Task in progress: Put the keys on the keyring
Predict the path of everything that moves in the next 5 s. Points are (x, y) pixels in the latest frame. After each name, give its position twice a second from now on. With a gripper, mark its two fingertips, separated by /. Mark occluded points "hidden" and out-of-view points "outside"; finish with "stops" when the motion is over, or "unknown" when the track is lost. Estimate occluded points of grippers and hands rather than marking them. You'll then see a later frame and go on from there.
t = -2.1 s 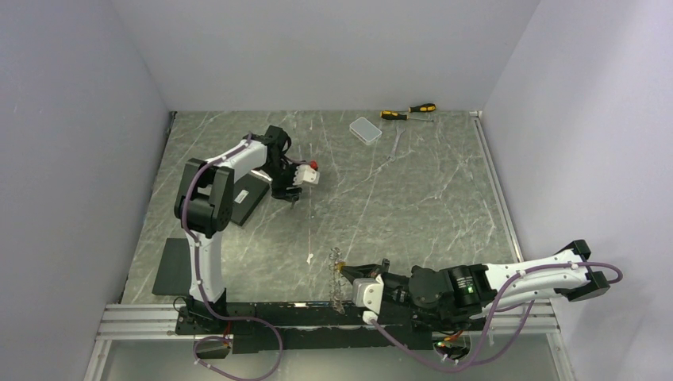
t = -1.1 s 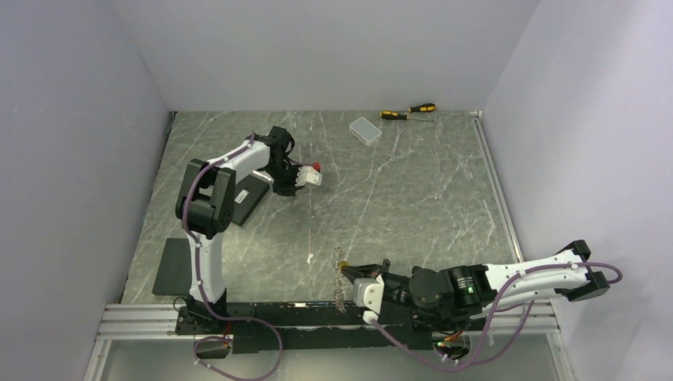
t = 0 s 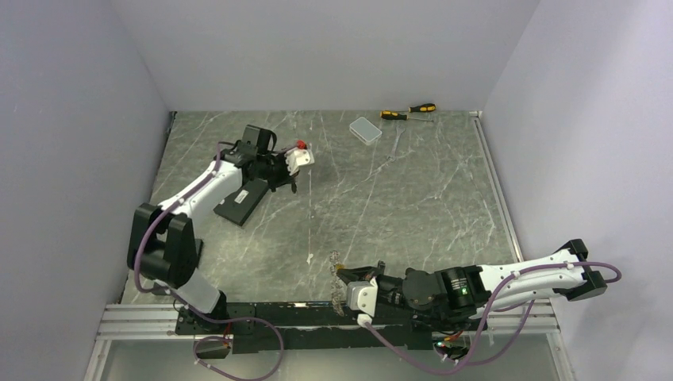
large metal keyring with yellow tag: (336, 282) (332, 280) (326, 272) (326, 268) (330, 265) (338, 263) (336, 263) (333, 263) stops
black-headed key: (294, 188) (299, 180) (302, 190) (308, 214) (311, 225) (315, 237) (318, 241) (321, 244) (322, 246) stops
robot's left gripper: (295, 181)/(295, 181) (301, 175)/(301, 175) (303, 187)/(303, 187) (308, 210)/(308, 210) (311, 222)/(311, 222) (315, 231)/(315, 231) (319, 237)/(319, 237) (321, 240)/(321, 240) (323, 242)/(323, 242) (324, 245)/(324, 245) (325, 248)/(325, 248)
robot's right gripper: (337, 271)/(337, 271) (335, 271)/(335, 271) (330, 262)/(330, 262) (325, 256)/(325, 255) (329, 252)/(329, 252) stops

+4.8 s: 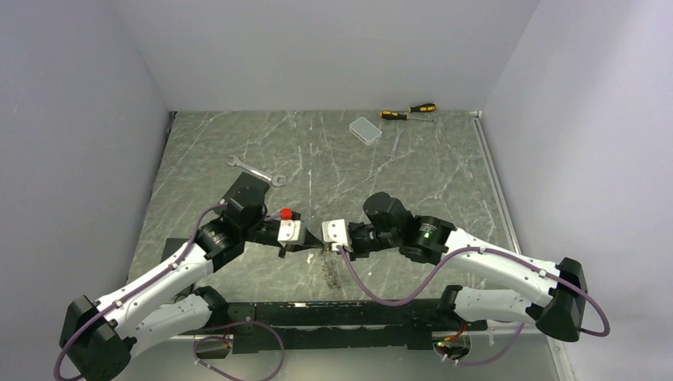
robot's left gripper: (324, 246)/(324, 246) (325, 250)/(325, 250) (325, 250)/(325, 250) (325, 250)/(325, 250) (325, 250)/(325, 250) (326, 248)/(326, 248) (325, 247)/(325, 251) (325, 244)/(323, 254) (325, 239)/(324, 255) (322, 215)/(325, 248) (309, 190)/(322, 222)

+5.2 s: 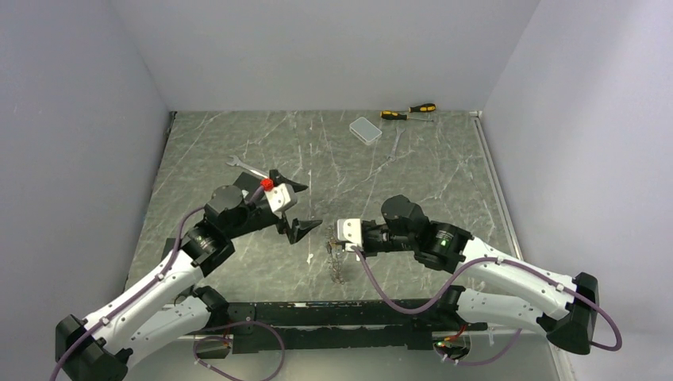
large metal keyring with yellow tag: (335, 257) (334, 252) (334, 248) (334, 246) stops
black-headed key: (328, 247) (329, 244) (330, 242) (329, 239) (329, 236) stops
robot's left gripper: (308, 188)/(322, 220) (320, 207)/(324, 236) (326, 222)/(326, 242) (328, 226)/(329, 237) (331, 228)/(331, 233) (331, 226)/(331, 234) (331, 224)/(331, 233) (330, 228)/(330, 230) (329, 230)/(329, 230) (330, 229)/(330, 229) (329, 225)/(329, 234)
robot's right gripper: (337, 242)/(337, 241) (336, 237)/(336, 237) (337, 234)/(337, 234) (336, 231)/(336, 231) (335, 229)/(335, 229) stops

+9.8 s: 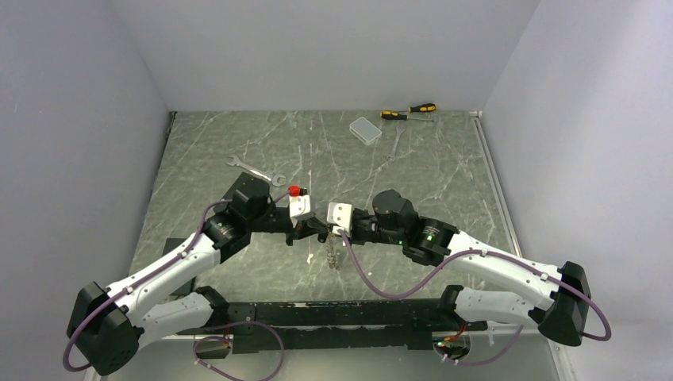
black-headed key: (322, 237) (323, 235) (325, 234) (326, 232) (326, 230) (326, 228) (326, 224) (327, 224) (329, 227) (328, 236) (328, 240)
robot's right gripper: (328, 226)/(328, 225) (331, 228)/(331, 227) (333, 227)/(333, 227) (332, 226)/(332, 226) (333, 226)/(333, 226) (334, 220)/(334, 220) (334, 214)/(334, 214) (333, 212)/(333, 212) (333, 217)/(333, 217) (333, 232)/(333, 232) (332, 232)/(332, 232)

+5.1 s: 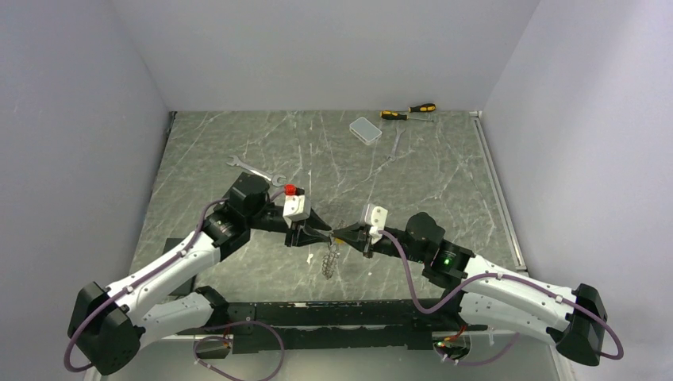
large metal keyring with yellow tag: (330, 251) (330, 251) (329, 250) (325, 244) (316, 241) (311, 245) (325, 254) stops
robot's left gripper: (331, 230)/(330, 239) (332, 234)/(331, 237) (330, 235)/(330, 235) (321, 230)/(321, 230) (318, 227)/(318, 227) (308, 228)/(308, 228) (321, 236)/(321, 236) (328, 237)/(328, 237) stops
robot's right gripper: (332, 233)/(332, 232) (332, 234)/(332, 233) (332, 233)/(332, 233) (334, 237)/(337, 225) (328, 237)/(331, 221) (338, 248)/(342, 232) (335, 247)/(341, 227) (327, 239)/(333, 223) stops

